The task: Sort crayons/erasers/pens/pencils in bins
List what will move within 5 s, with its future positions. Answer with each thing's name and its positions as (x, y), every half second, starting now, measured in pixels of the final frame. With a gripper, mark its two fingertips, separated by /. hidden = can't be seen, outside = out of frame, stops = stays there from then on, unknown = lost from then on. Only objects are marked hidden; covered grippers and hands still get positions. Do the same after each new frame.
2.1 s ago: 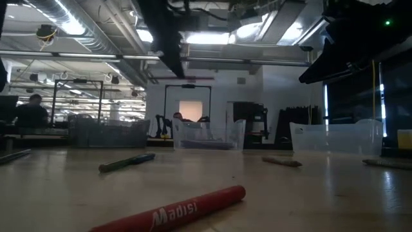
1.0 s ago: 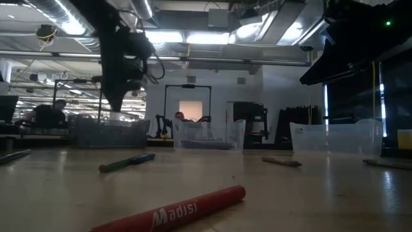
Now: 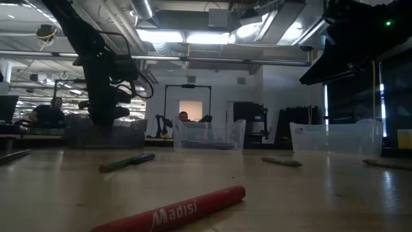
green pencil: (121, 164) (121, 164) (121, 164) (121, 164) (121, 164) (121, 164) (121, 164) (121, 164) (121, 164) (122, 157) (132, 113)
robot's left gripper: (107, 138)/(108, 138) (107, 138)/(109, 139) (114, 129)/(118, 131) (153, 100)/(157, 99) (134, 108)/(129, 105) (128, 134)/(111, 135) (135, 155)/(119, 156) (125, 160)/(119, 160) (125, 171)/(112, 171) (118, 166)/(116, 166) (129, 108)/(128, 108)
robot's right gripper: (303, 83)/(308, 84) (303, 83)/(308, 84) (301, 82)/(307, 83) (275, 72)/(278, 77) (272, 69)/(273, 74) (272, 69)/(270, 69) (278, 80)/(277, 80) stops

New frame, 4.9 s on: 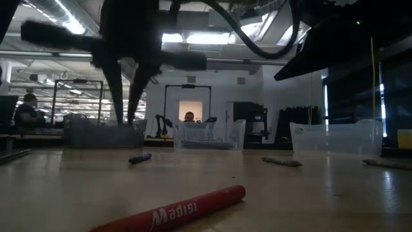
green pencil: (126, 127) (151, 73) (136, 81) (114, 113) (106, 129) hidden hidden hidden hidden hidden hidden
black pencil: (14, 156) (14, 156) (14, 156) (14, 156) (14, 156) (14, 156) (14, 156) (14, 156) (13, 156) (22, 155) (38, 153)
robot's left gripper: (122, 124)/(122, 124) (163, 65)/(163, 65) (135, 87)/(135, 87) (112, 118)/(112, 118) (106, 127)/(108, 127) (111, 114)/(116, 115) (109, 93)/(108, 93) (59, 110)/(44, 108) (22, 139)/outside (16, 160)/outside (14, 161)/(13, 161)

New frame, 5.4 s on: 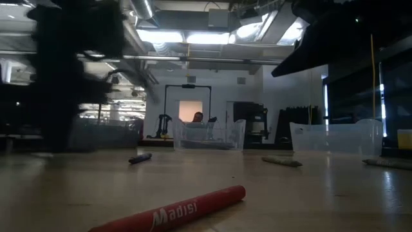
black pencil: (51, 151) (100, 108) (113, 99) hidden hidden hidden hidden hidden hidden hidden hidden
robot's left gripper: (53, 153)/(52, 153) (110, 108)/(109, 108) (118, 99)/(119, 99) (103, 127)/(104, 127) (94, 132)/(98, 133) (111, 106)/(113, 107) (38, 94)/(26, 91) outside outside outside outside
robot's right gripper: (275, 74)/(274, 75) (274, 73)/(273, 74) (275, 74)/(274, 75) (276, 76)/(275, 77) (275, 74)/(274, 76) (262, 76)/(264, 78) (244, 94)/(248, 94) stops

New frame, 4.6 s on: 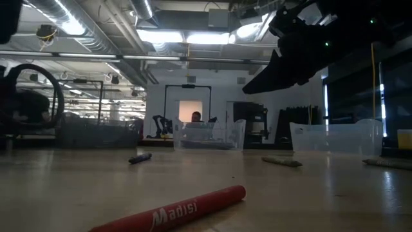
red pencil: hidden hidden (99, 125) (111, 107) (115, 100) (102, 125) (101, 132) (101, 141) hidden hidden hidden
robot's left gripper: outside outside (80, 142)/(79, 143) (126, 105)/(125, 105) (128, 94)/(128, 94) (103, 127)/(103, 127) (101, 131)/(104, 132) (105, 130)/(108, 131) (120, 113)/(123, 115) (151, 106)/(155, 107) (194, 103)/(196, 101)
robot's right gripper: (244, 91)/(248, 92) (244, 91)/(248, 92) (244, 91)/(248, 92) (245, 92)/(248, 92) (245, 92)/(248, 93) (247, 96)/(250, 96) (247, 96)/(250, 96) (247, 95)/(250, 96) (248, 97)/(252, 96) (254, 104)/(257, 102) (273, 68)/(275, 70)

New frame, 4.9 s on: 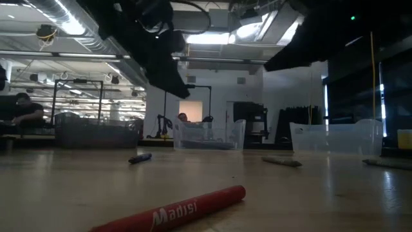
gray-brown crayon: (388, 164) (388, 164) (388, 164) (388, 164) (388, 164) (385, 164) (340, 132) (319, 77) (309, 50) (308, 46) (291, 54)
robot's left gripper: (187, 98)/(189, 96) (231, 121)/(231, 120) (285, 108)/(286, 108) (289, 105)/(292, 107) (284, 109)/(287, 111) (287, 103)/(291, 105) (288, 97)/(295, 95) (302, 62)/(309, 56) (308, 47)/(314, 41) (313, 39)/(313, 38) (296, 57)/(297, 57)
robot's right gripper: (266, 68)/(267, 70) (304, 70)/(304, 77) (362, 110)/(364, 117) (379, 142)/(385, 145) outside outside (351, 140)/(351, 140) (324, 85)/(325, 86) (314, 56)/(315, 56) (314, 56)/(315, 56) (337, 70)/(339, 77)

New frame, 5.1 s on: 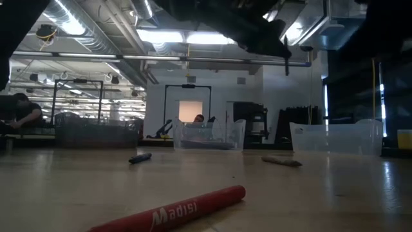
gray-brown crayon: (286, 55) (311, 82) (311, 119) (305, 134) (305, 136) (305, 136) (306, 136) (311, 140) (313, 150) stops
robot's left gripper: (293, 53)/(293, 53) (316, 80)/(316, 80) (316, 115)/(316, 115) (314, 119)/(318, 119) (326, 88)/(333, 90) (295, 115)/(300, 119) (302, 123)/(307, 127) (332, 119)/(335, 123) (309, 120)/(314, 126) (312, 125)/(312, 130) (293, 147)/(286, 150)
robot's right gripper: (341, 58)/(343, 66) outside outside/(336, 0) outside/(336, 1) (337, 2)/(338, 11) (336, 2)/(338, 10) (336, 2)/(338, 10) (336, 2)/(337, 10) (336, 2)/(337, 10) (337, 4)/(338, 12) (342, 7)/(341, 16)

